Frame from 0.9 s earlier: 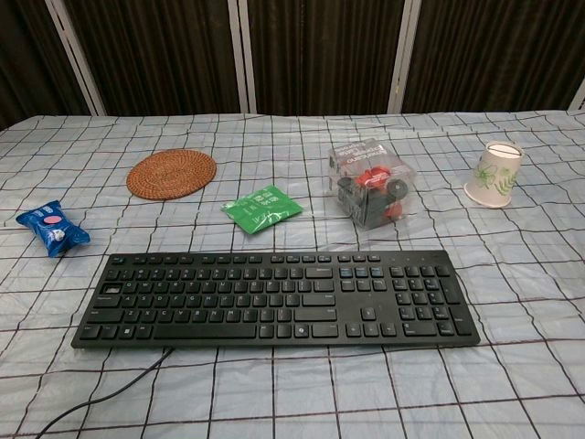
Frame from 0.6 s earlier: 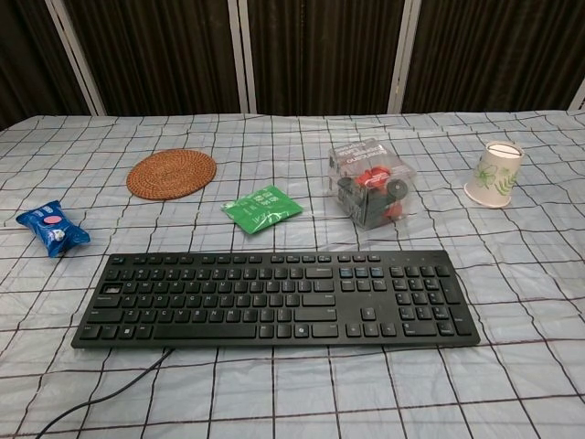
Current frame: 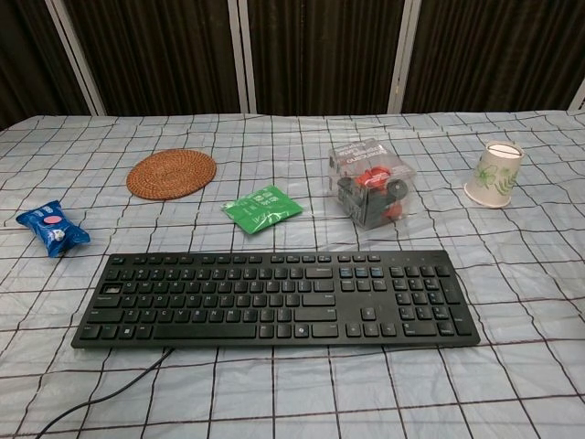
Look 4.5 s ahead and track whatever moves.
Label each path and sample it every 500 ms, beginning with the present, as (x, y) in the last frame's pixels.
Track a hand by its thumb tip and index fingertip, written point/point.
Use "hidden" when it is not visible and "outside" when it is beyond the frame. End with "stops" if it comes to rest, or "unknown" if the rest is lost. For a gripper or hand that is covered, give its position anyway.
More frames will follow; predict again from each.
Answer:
five-fingered robot hand: outside (582, 257)/(519, 196) (507, 317)/(451, 270) (495, 348)/(440, 298) (493, 353)/(441, 305) (485, 358)/(435, 311) (483, 363)/(434, 315) (495, 346)/(450, 296) (551, 259)/(529, 201) (583, 206)/(577, 145)

